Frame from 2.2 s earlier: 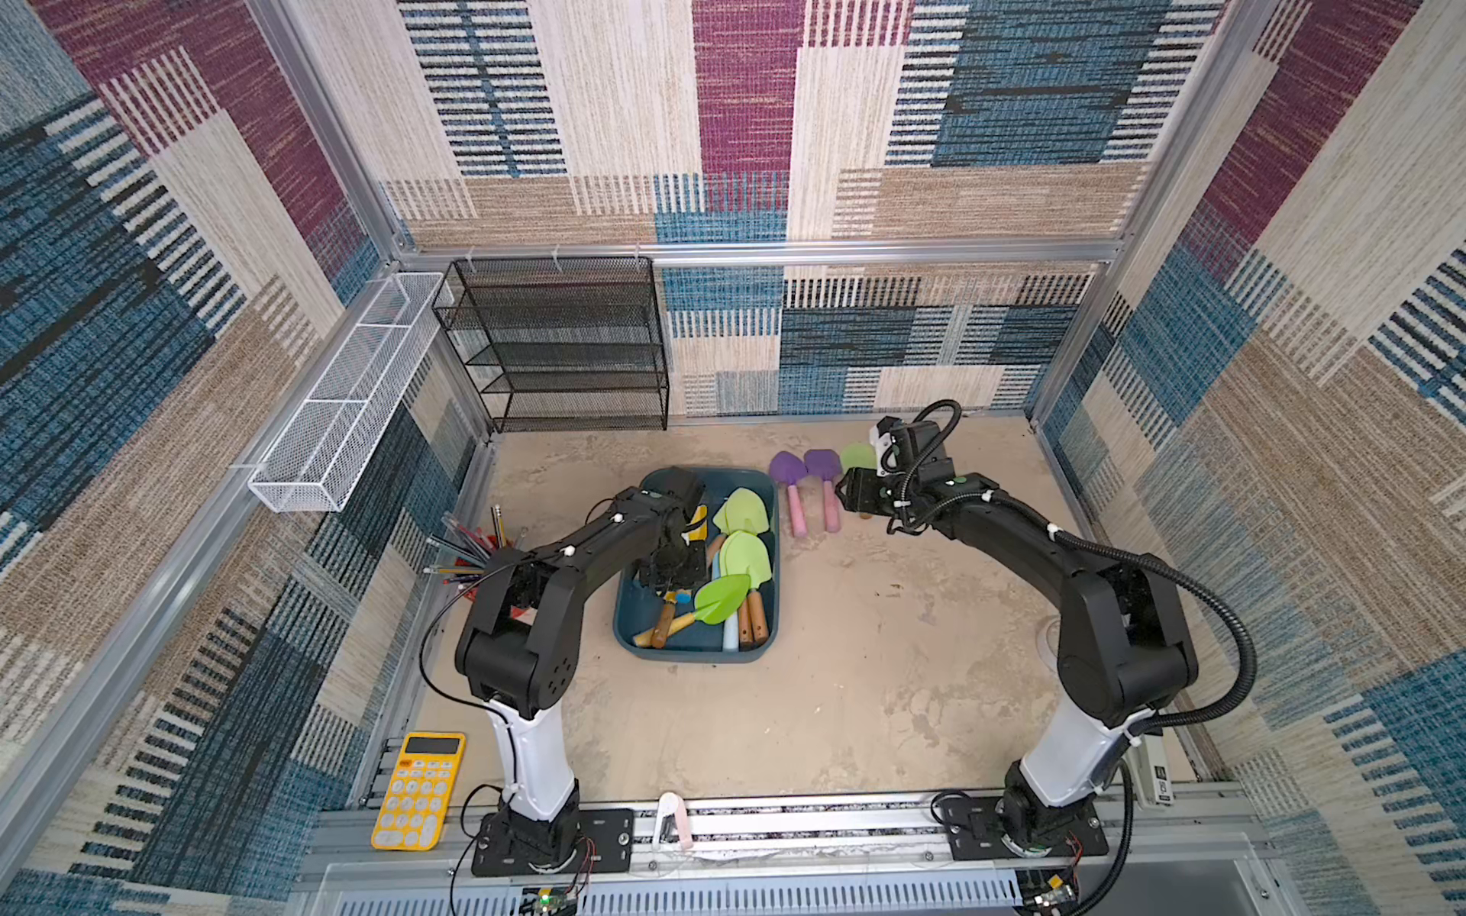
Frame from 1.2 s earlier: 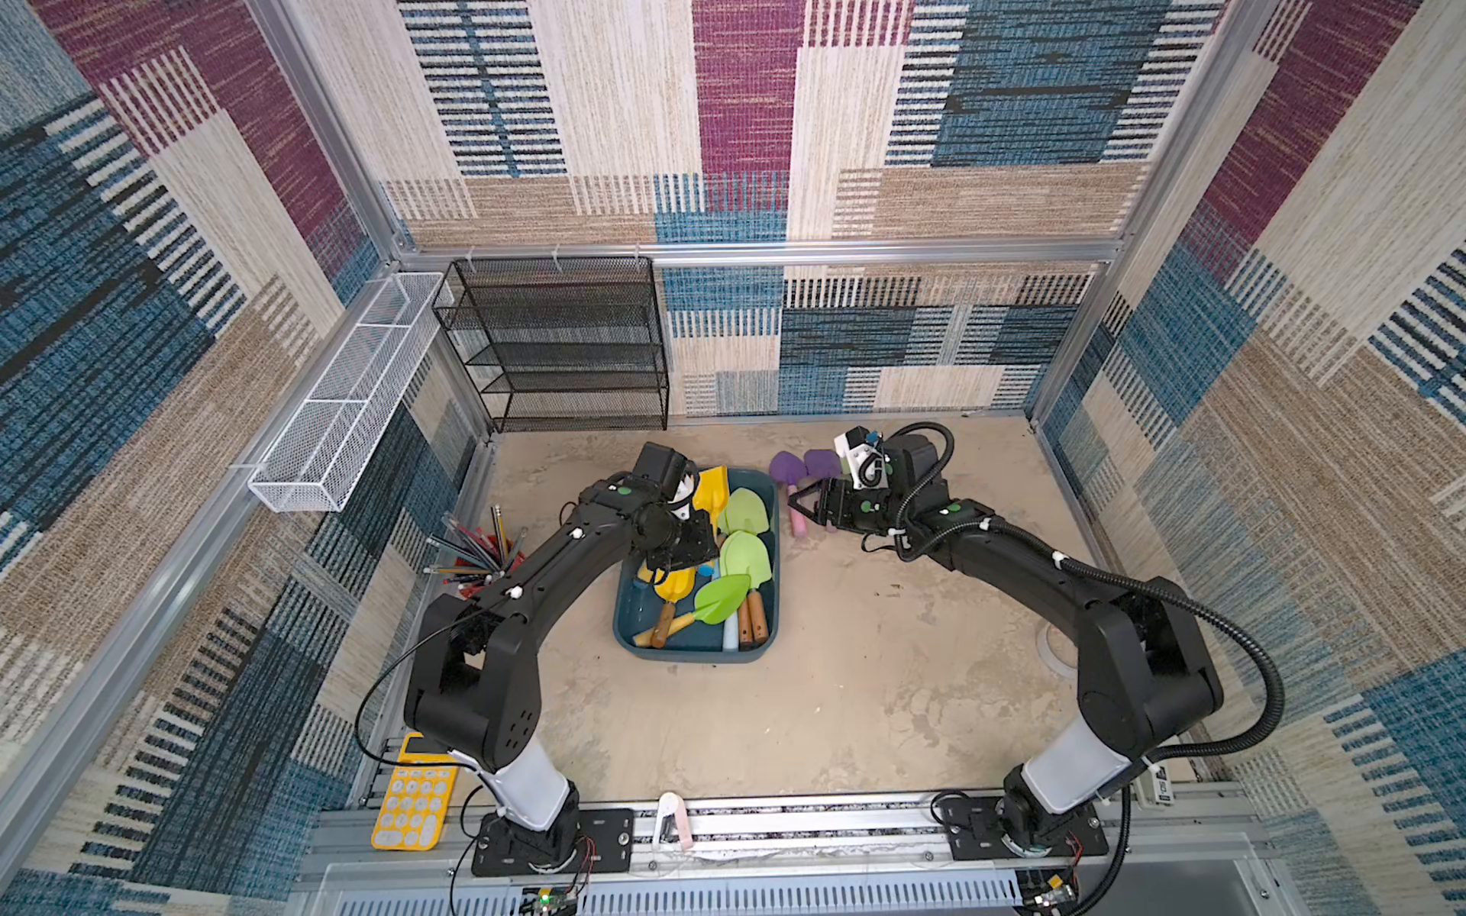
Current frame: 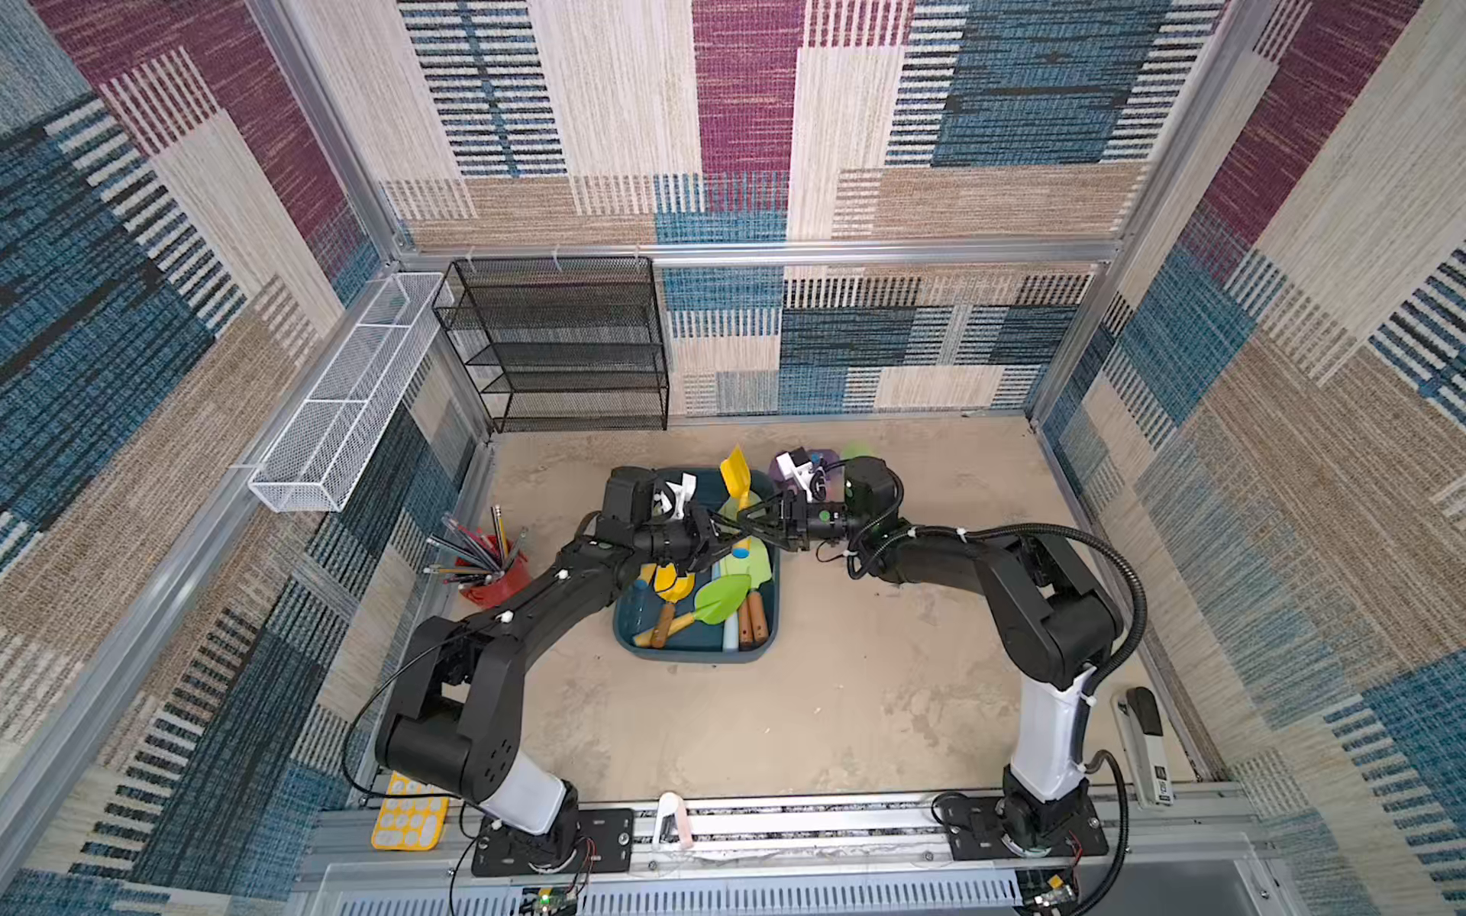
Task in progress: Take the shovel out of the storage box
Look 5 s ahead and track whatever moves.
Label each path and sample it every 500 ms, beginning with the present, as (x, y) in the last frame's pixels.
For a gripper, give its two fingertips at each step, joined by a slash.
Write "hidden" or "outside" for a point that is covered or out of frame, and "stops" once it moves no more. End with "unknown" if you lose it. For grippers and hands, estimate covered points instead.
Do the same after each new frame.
yellow shovel with blue-tipped yellow handle: (738, 499) (740, 499) (743, 496) (752, 482) (781, 460) (832, 449) (867, 452) (878, 461) (889, 470) stops
robot's left gripper: (743, 540)/(748, 532) (744, 541)/(749, 533) (745, 540)/(750, 532) (731, 536)/(739, 525) (693, 546)/(706, 536) (659, 575)/(677, 567) (648, 603)/(672, 596) (646, 619)/(671, 614) (651, 629)/(676, 625) (658, 636)/(684, 633) (659, 638)/(684, 636)
robot's right gripper: (739, 517)/(744, 528) (738, 505)/(739, 515) (740, 501)/(739, 507) (749, 492)/(749, 497) (779, 471)/(780, 476) (828, 456)/(834, 459) (864, 460)/(873, 463) (884, 473)/(894, 475) (892, 477)/(901, 479) stops

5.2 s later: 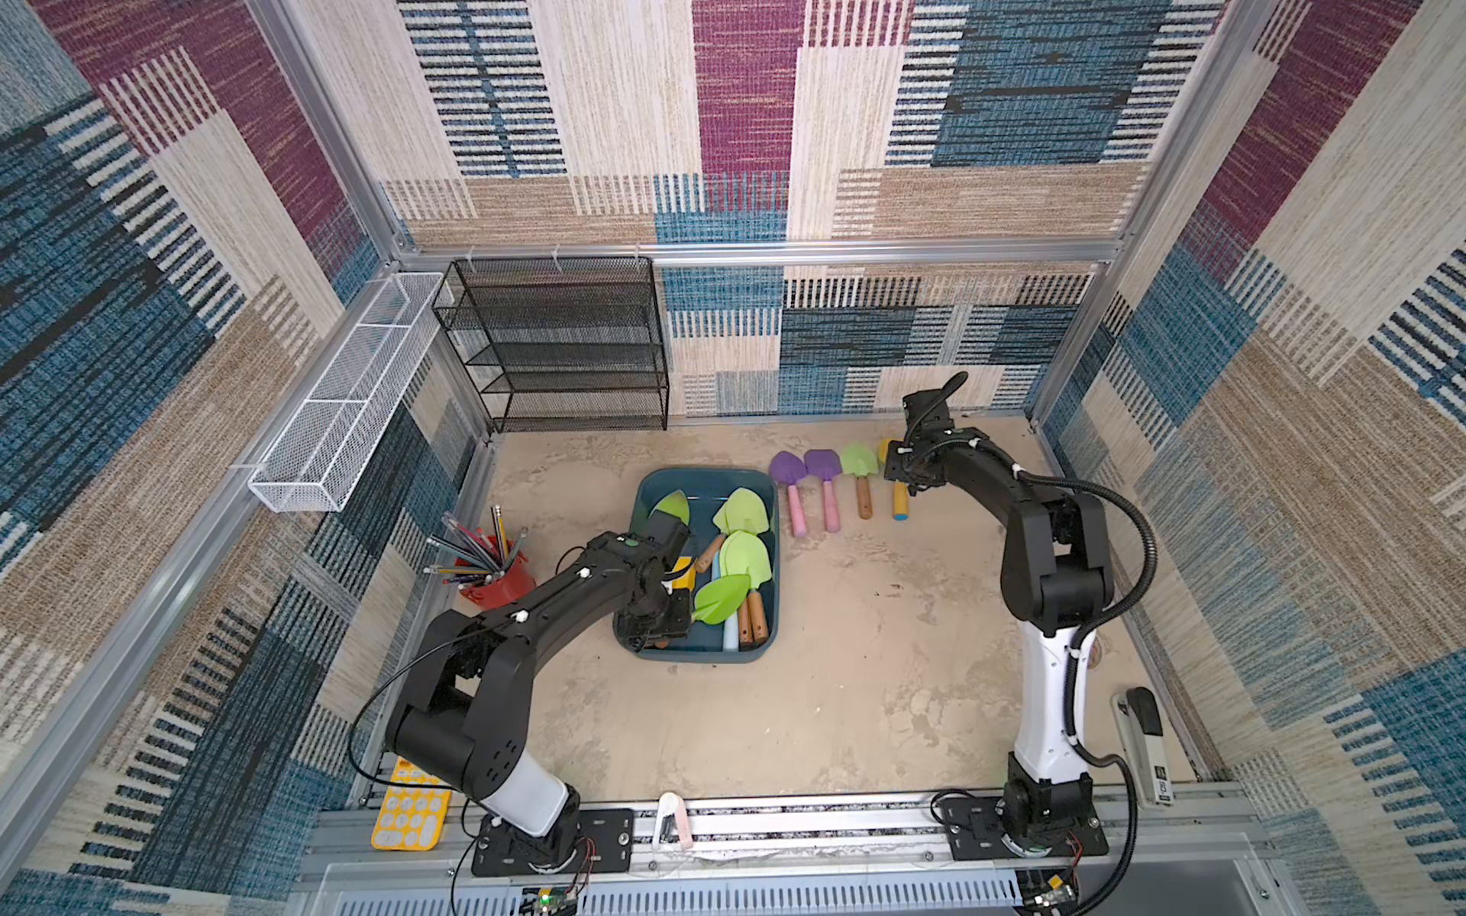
yellow shovel with wooden handle: (673, 595) (676, 591) (675, 579) (673, 560) (696, 534) (721, 516) (736, 508) (740, 504) (744, 502) (744, 500) (757, 486)
robot's left gripper: (658, 639)/(682, 637) (666, 636)/(677, 635) (662, 623)/(676, 623) (656, 612)/(670, 612) (694, 577)/(707, 575) (728, 556)/(736, 549) (743, 543)/(748, 535) (747, 539)/(751, 530) (749, 541)/(753, 532) (751, 540)/(755, 532) (739, 539)/(748, 526)
robot's right gripper: (893, 467)/(920, 471) (899, 451)/(927, 457) (888, 443)/(916, 449) (866, 440)/(895, 445) (824, 475)/(850, 481) (783, 515)/(797, 523) (762, 523)/(769, 534) (750, 516)/(753, 529) (742, 506)/(742, 518) (740, 505)/(740, 513) (748, 496)/(748, 503)

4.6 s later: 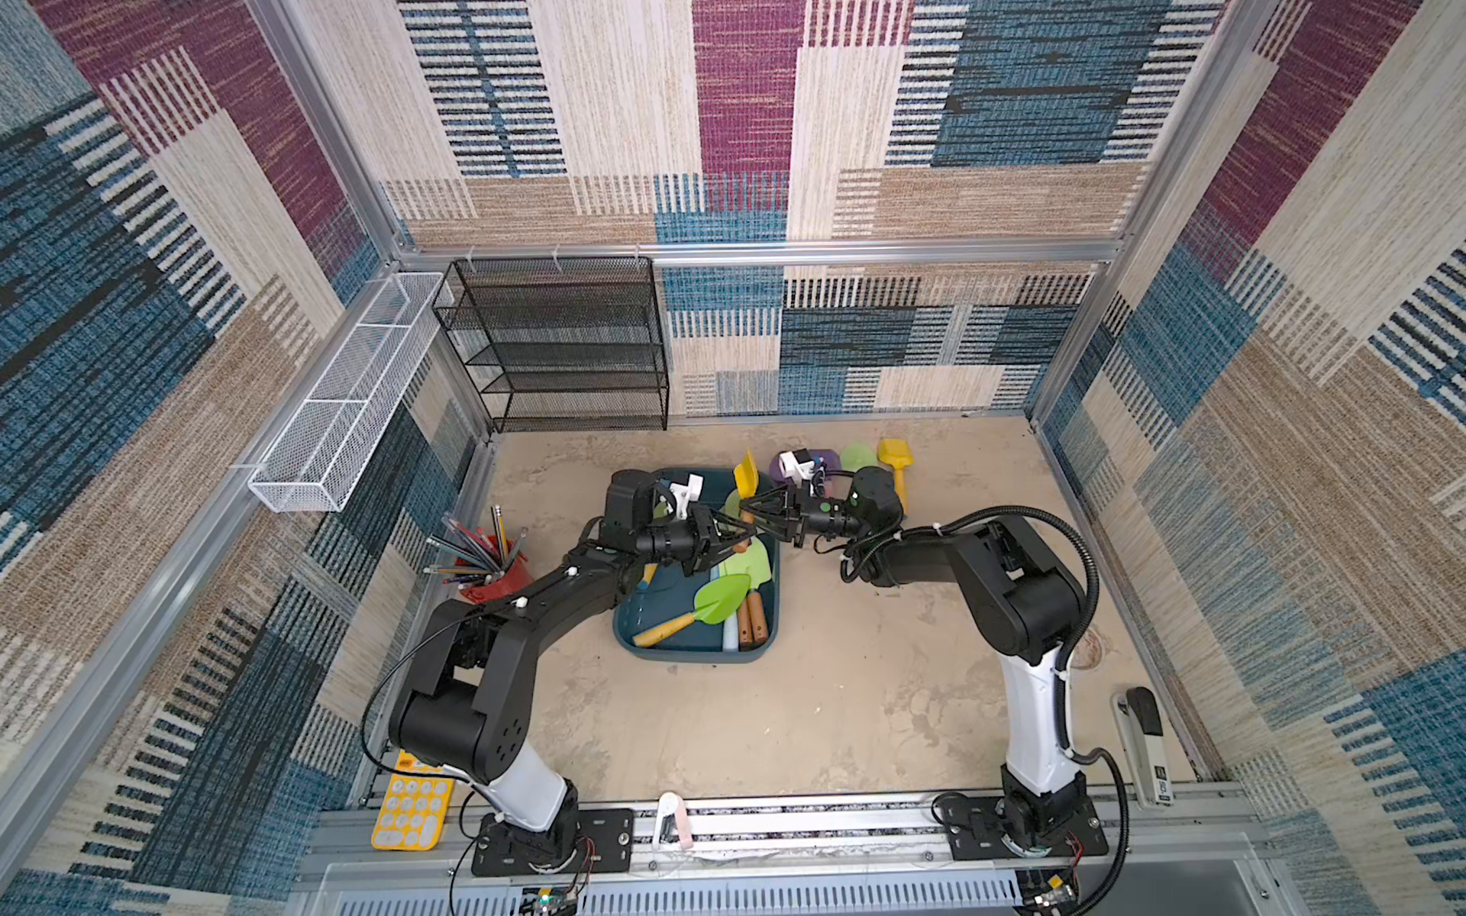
yellow shovel with wooden handle: (744, 499) (761, 483) (811, 460) (862, 438) (897, 454) (928, 469) (933, 477) (934, 479) (935, 479) (935, 479) hidden
robot's left gripper: (751, 540)/(755, 531) (732, 538)/(743, 525) (688, 578)/(706, 569) (669, 609)/(690, 601) (665, 614)/(686, 607) (668, 614)/(689, 606) (673, 619)/(694, 611) (679, 627)/(699, 620) (681, 628)/(700, 621) (677, 620)/(697, 613) (662, 612)/(687, 607)
robot's right gripper: (740, 505)/(740, 513) (755, 492)/(754, 498) (803, 460)/(806, 466) (850, 452)/(859, 457) (893, 468)/(904, 471) (929, 485)/(941, 489) (931, 491)/(943, 494) (931, 488)/(943, 491) (920, 480)/(950, 487) (911, 461)/(949, 473) (863, 466)/(900, 474)

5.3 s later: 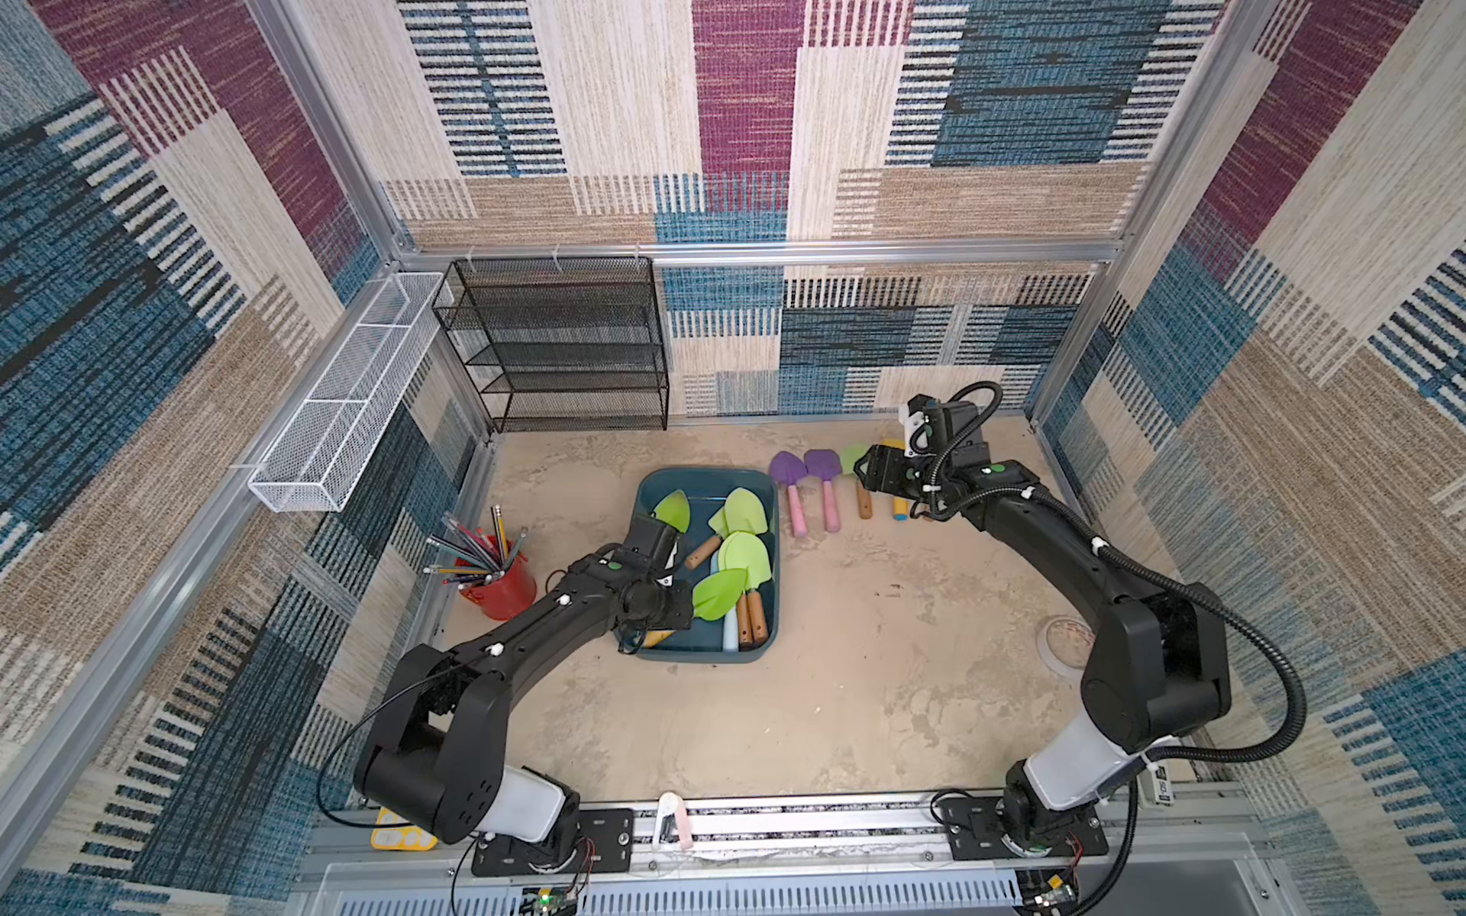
bright green shovel with yellow handle: (699, 607) (699, 607) (696, 603) (691, 598) (689, 594) (688, 591) (687, 588) (686, 578) (694, 552) (708, 532) (721, 523)
robot's left gripper: (663, 614)/(691, 612) (663, 612)/(693, 617) (663, 620)/(694, 627) (678, 614)/(692, 617) (680, 611)/(698, 614) (664, 634)/(685, 637) (671, 635)/(684, 637) (670, 625)/(683, 627) (685, 591)/(698, 591) (709, 577)/(719, 573) (739, 558)/(744, 551)
robot's right gripper: (857, 466)/(894, 474) (855, 466)/(893, 474) (856, 467)/(894, 474) (857, 466)/(894, 473) (857, 470)/(895, 478) (857, 469)/(895, 477) (858, 467)/(895, 475) (858, 464)/(896, 472) (853, 475)/(887, 483) (822, 496)/(848, 504) (763, 523)/(779, 529)

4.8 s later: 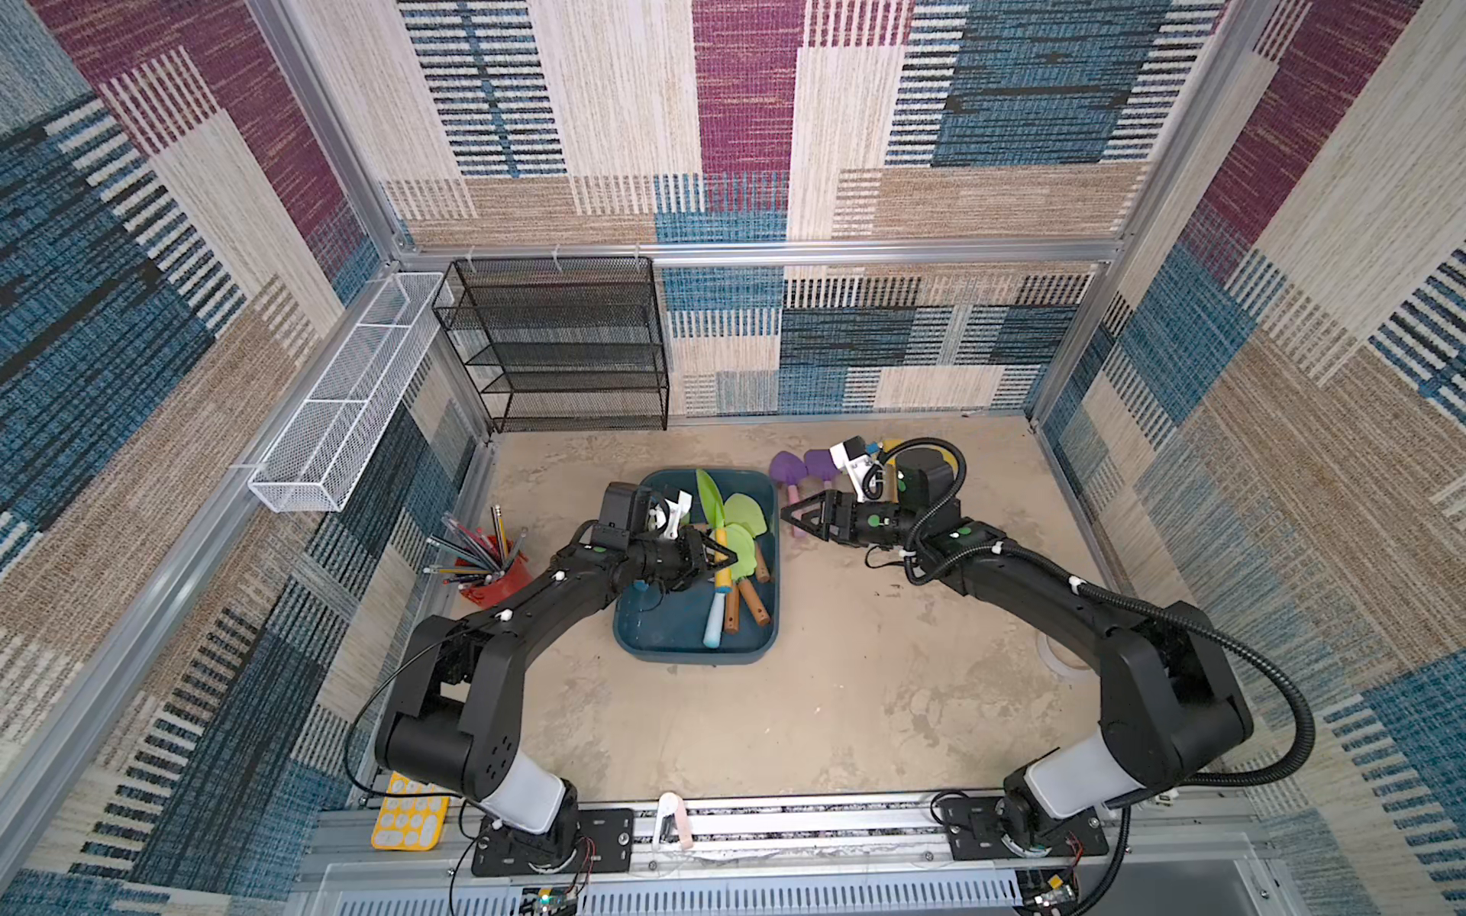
bright green shovel with yellow handle: (717, 527) (728, 518) (732, 514) (736, 513) (738, 511) (757, 501) (783, 487) (840, 468) (898, 457) (933, 466) (954, 469)
robot's left gripper: (728, 565)/(736, 559) (745, 546)/(749, 539) (746, 548)/(749, 541) (751, 548)/(754, 541) (754, 549)/(756, 542) (748, 547)/(755, 535) (721, 563)/(737, 553) (715, 581)/(734, 574) (718, 593)/(738, 587) (721, 599)/(741, 594) (722, 604)/(742, 599)
robot's right gripper: (782, 513)/(801, 520) (750, 523)/(762, 531) (738, 514)/(745, 523) (734, 515)/(736, 523) (733, 516)/(733, 520) (734, 511)/(735, 514) (769, 488)/(770, 492) (837, 460)/(842, 463) (895, 456)/(902, 459) (933, 474)/(940, 478) (960, 483)/(968, 487)

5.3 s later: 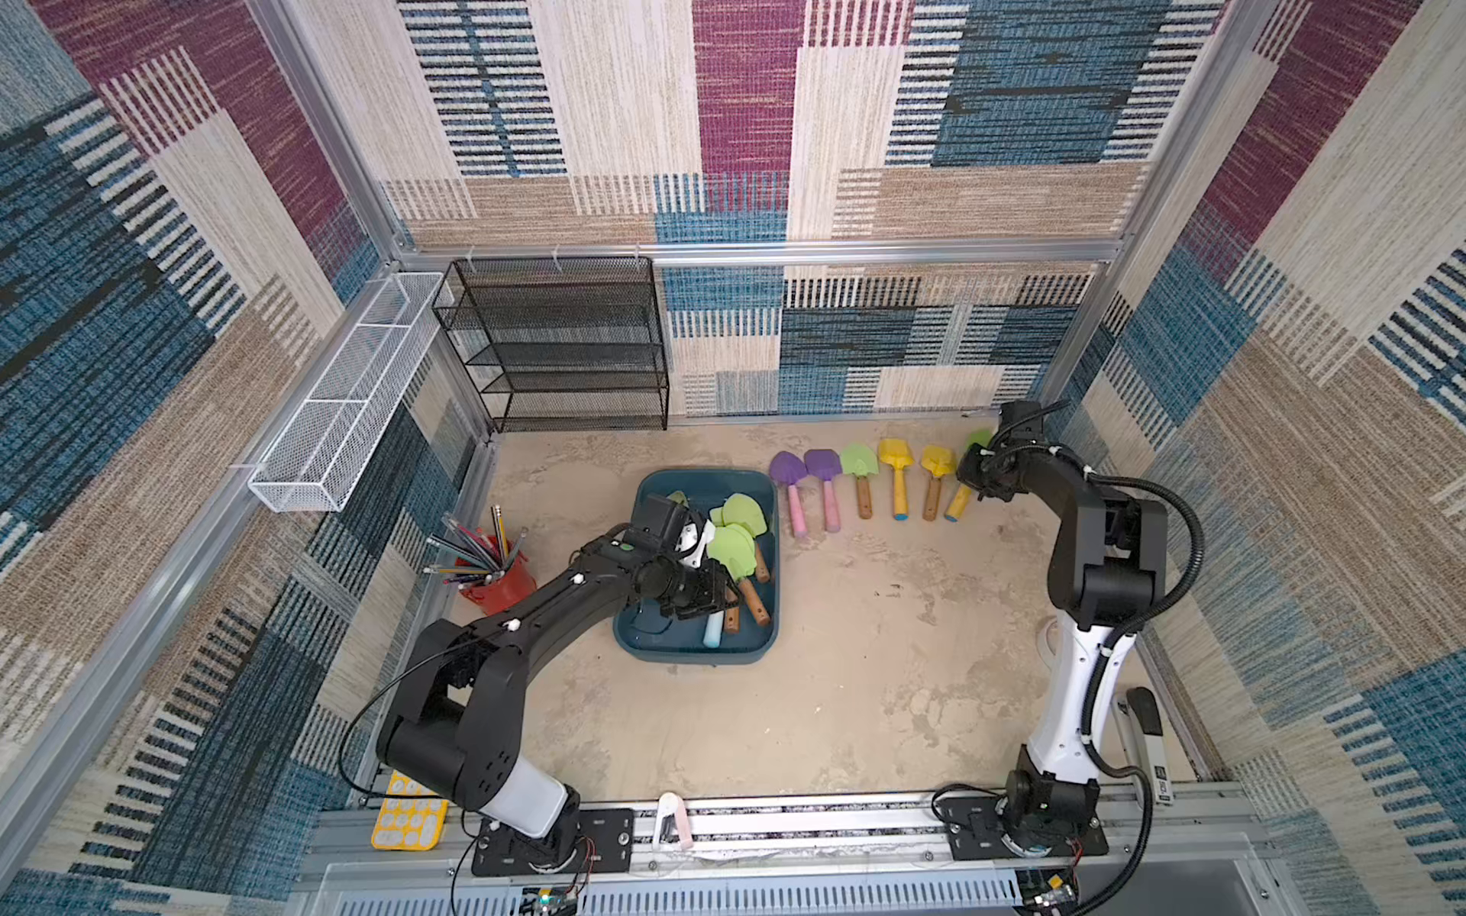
pale green shovel with wooden handle: (740, 570) (740, 570) (740, 570) (740, 570) (740, 574) (740, 575) (740, 575) (738, 572) (736, 569) (723, 555) (712, 545)
robot's right gripper: (966, 476)/(973, 480) (967, 481)/(974, 485) (960, 478)/(988, 492) (959, 470)/(986, 487) (926, 459)/(952, 474) (908, 464)/(933, 477) (903, 473)/(928, 486) (898, 478)/(924, 490) (893, 473)/(919, 484) (852, 473)/(875, 482) (775, 509)/(793, 515)

